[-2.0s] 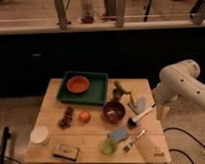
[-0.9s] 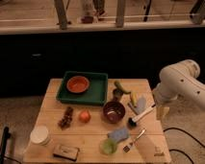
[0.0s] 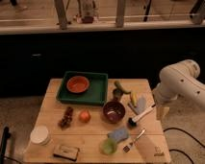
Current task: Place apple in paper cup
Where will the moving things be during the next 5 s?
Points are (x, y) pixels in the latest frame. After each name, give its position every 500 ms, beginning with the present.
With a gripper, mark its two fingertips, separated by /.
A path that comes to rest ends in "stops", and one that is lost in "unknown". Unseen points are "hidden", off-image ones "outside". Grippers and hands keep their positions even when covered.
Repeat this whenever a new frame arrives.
robot's right gripper: (159, 120)/(154, 97) (159, 120)/(154, 97) (159, 120)/(154, 97) (159, 121)/(154, 97) (159, 120)/(154, 97) (159, 120)/(154, 97) (157, 120)/(147, 97) (153, 119)/(140, 98) (150, 116)/(134, 97) (147, 115)/(130, 97) (144, 113)/(125, 97)

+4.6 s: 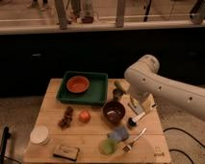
robot's right gripper: (146, 114)/(128, 97) (142, 113)/(124, 97) (137, 112)/(117, 98) (131, 113)/(112, 100) (125, 113)/(105, 101) (118, 114)/(97, 103) (110, 114)/(89, 105) (105, 115)/(83, 107) (102, 115)/(80, 109) (101, 115)/(80, 110) (100, 117)/(78, 113)

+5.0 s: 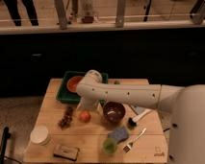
red apple: (85, 116) (85, 116) (85, 116) (84, 116) (86, 115) (93, 113) (94, 114) (96, 116) (93, 114) (92, 113) (89, 111)
dark purple bowl: (114, 112) (114, 112) (114, 112) (114, 112) (116, 111) (124, 110) (123, 113) stops
robot's right gripper: (100, 117)/(78, 113) (100, 118)/(79, 114) (100, 119)/(79, 115) (101, 120)/(80, 117) (101, 121)/(81, 117) (100, 121)/(80, 117) (101, 120)/(81, 116) (102, 119)/(84, 115) (95, 118)/(90, 117) (92, 116)/(91, 116) (88, 115)/(86, 115)

